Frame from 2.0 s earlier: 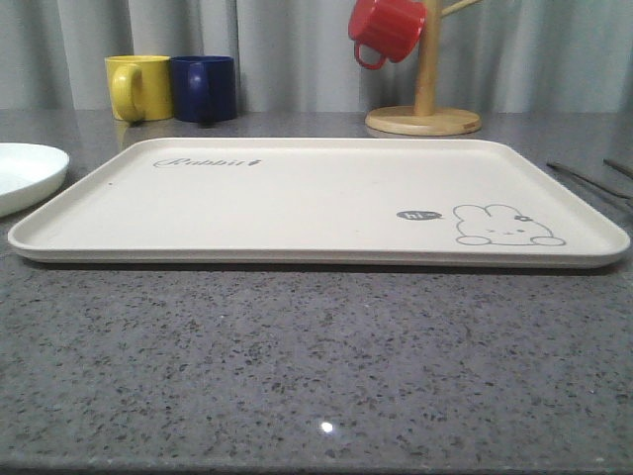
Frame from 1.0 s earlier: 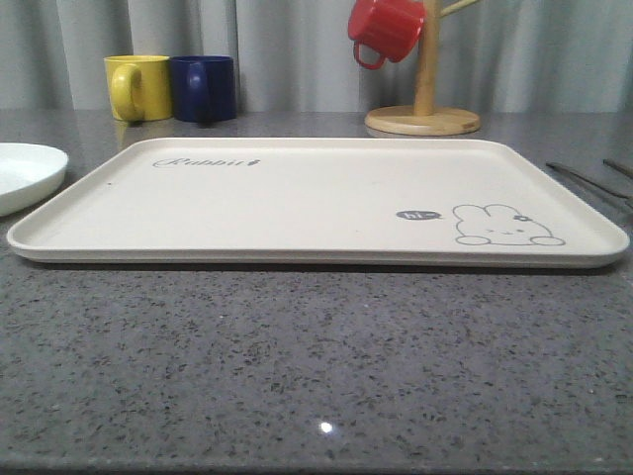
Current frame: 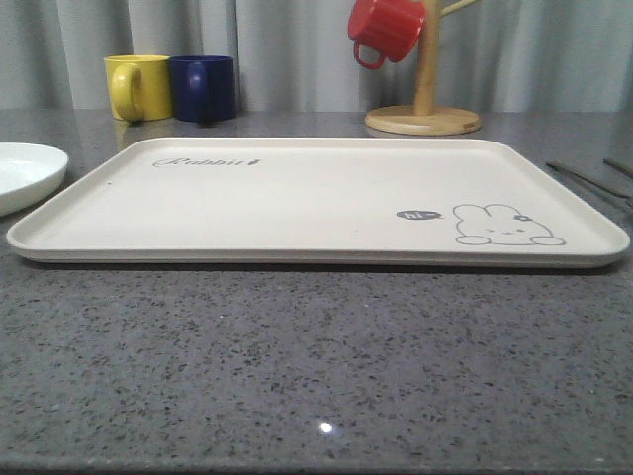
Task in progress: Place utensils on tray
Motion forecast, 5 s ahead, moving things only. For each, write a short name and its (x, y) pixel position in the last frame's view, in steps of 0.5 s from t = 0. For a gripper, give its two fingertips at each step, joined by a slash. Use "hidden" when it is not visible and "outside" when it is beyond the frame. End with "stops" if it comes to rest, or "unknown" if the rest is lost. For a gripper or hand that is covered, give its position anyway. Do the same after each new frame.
white plate: (26, 177) (26, 177) (26, 177) (49, 150) (87, 104) (126, 58) (192, 139) (223, 189) stops
robot's left gripper: outside outside outside outside outside outside (88, 78)/(90, 77) (86, 104)/(109, 97) outside outside outside

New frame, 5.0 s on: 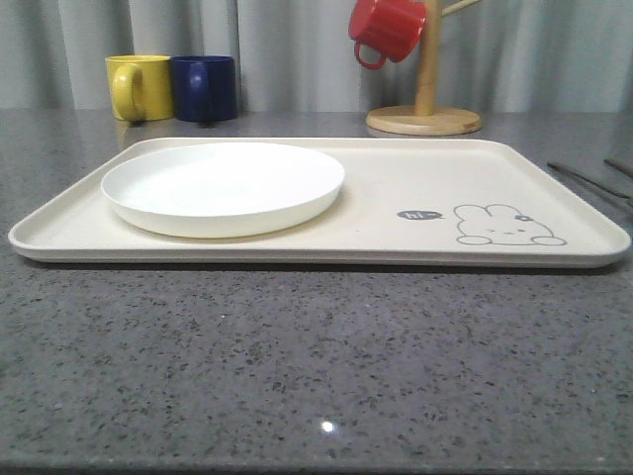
metal fork: (602, 185) (602, 185) (602, 185) (602, 185) (602, 185) (602, 185) (602, 183) (575, 129) (475, 135) (405, 181) (391, 198)
robot's right gripper: outside outside outside outside outside (589, 159)/outside (602, 176)/(612, 177) (585, 83)/(593, 84) (437, 109)/(444, 110) (373, 154)/(379, 155) (372, 163)/(382, 165)

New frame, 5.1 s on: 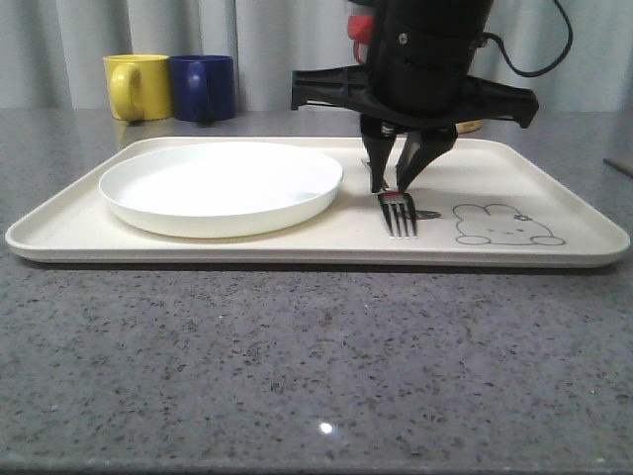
pair of metal chopsticks: (620, 168) (620, 168) (620, 168) (620, 168) (620, 168) (622, 168) (548, 113) (449, 182) (443, 200) stops
robot's right gripper: (368, 163)/(387, 166) (375, 113)/(413, 118) (584, 62)/(627, 61) outside outside outside (524, 78)/(537, 80) (426, 146)/(439, 148) (414, 165)/(438, 170) (465, 91)/(507, 98) outside

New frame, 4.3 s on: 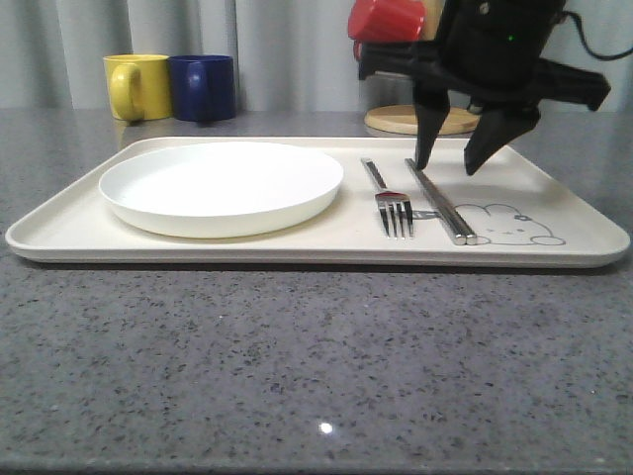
metal spoon: hidden hidden hidden hidden hidden (619, 66) (579, 108) (542, 155) (524, 185) (510, 210) (510, 210)
robot's right gripper: (411, 148)/(452, 155) (617, 70)/outside outside outside outside outside (542, 64)/(550, 65) (478, 148)/(485, 149) (467, 163)/(491, 166) (485, 112)/(522, 115) outside

